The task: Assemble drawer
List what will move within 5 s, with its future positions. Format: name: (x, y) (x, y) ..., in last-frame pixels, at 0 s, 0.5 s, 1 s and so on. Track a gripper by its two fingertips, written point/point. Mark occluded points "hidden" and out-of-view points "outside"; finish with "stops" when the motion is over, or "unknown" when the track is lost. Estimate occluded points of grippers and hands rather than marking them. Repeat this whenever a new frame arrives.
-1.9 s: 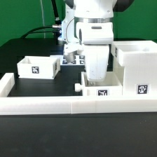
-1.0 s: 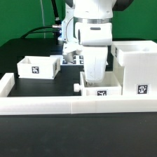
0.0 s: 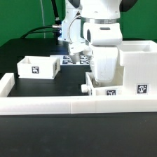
white drawer with knob: (107, 85) (105, 85) (105, 85) (105, 85) (105, 85) (105, 85) (105, 85) (105, 85) (107, 85) (112, 85) (120, 84)
gripper: (95, 85)/(95, 84) (95, 84)/(95, 84) (96, 84)/(94, 76) (87, 72)/(83, 63) (72, 75)/(68, 65) (59, 81)/(57, 70) (73, 88)/(70, 76) (78, 89)/(75, 77) (79, 92)/(76, 79) (91, 91)/(87, 79) (101, 92)/(98, 78)

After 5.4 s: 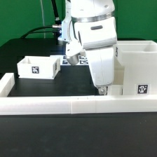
white drawer with knob: (122, 84) (122, 85) (131, 84) stops
gripper: (102, 91)/(98, 78) (101, 91)/(98, 78) (112, 90)/(106, 77) (109, 90)/(104, 77) (88, 84)/(86, 71) (77, 72)/(78, 61) (72, 65)/(74, 55) (70, 65)/(76, 55) (59, 57)/(77, 49) (59, 56)/(81, 50) (52, 55)/(77, 50)

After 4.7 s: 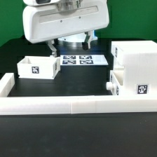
white drawer with knob and rails: (39, 67) (39, 67) (39, 67) (39, 67) (39, 67) (39, 67) (41, 68) (45, 66) (61, 63) (73, 63) (76, 64)
gripper: (58, 56)/(82, 50) (52, 55)/(77, 52) (53, 57)/(76, 56) (49, 60)/(71, 59) (48, 66)/(69, 65) (48, 70)/(68, 69) (56, 70)/(61, 69) (60, 69)/(61, 69) (80, 62)/(82, 62) (87, 62)/(89, 62) (85, 63)/(87, 63)

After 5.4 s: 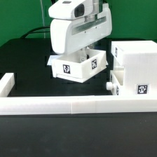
white drawer with knob and rails: (79, 65) (84, 65) (92, 65) (92, 67) (93, 68) (95, 69) (99, 70) (98, 70) (101, 70) (104, 70) (107, 70)
gripper: (86, 61)/(86, 61) (84, 62)/(84, 61) (82, 62)/(82, 61) (82, 63)/(82, 63) (84, 65)/(84, 65) (84, 66)/(84, 66) (89, 66)/(89, 66) (90, 67)/(90, 67) (89, 68)/(89, 67) (91, 67)/(91, 67) (97, 67)/(97, 67)

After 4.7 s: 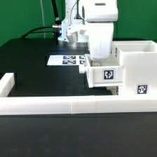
white drawer with knob and rails: (105, 70) (107, 70) (109, 70) (109, 70) (109, 70) (109, 70) (109, 70) (122, 69) (127, 68) (125, 69) (126, 69)
gripper: (94, 67)/(94, 67) (98, 67)/(97, 67) (99, 66)/(97, 62) (94, 56)/(92, 48) (76, 57)/(75, 49) (66, 71)/(65, 61) (80, 79)/(78, 68) (99, 76)/(96, 64) (104, 74)/(101, 61) (102, 74)/(100, 61) (99, 74)/(95, 61)

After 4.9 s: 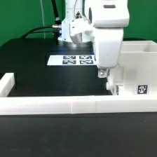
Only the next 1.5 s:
white drawer with knob: (131, 84) (131, 84) (133, 81) (131, 84)
white drawer with knob and rails: (125, 69) (130, 69) (137, 66) (132, 69)
white drawer housing: (136, 68) (137, 68) (141, 66) (136, 68)
gripper: (100, 74)/(97, 61) (106, 73)/(102, 60) (115, 70)/(111, 56) (102, 71)/(98, 57)

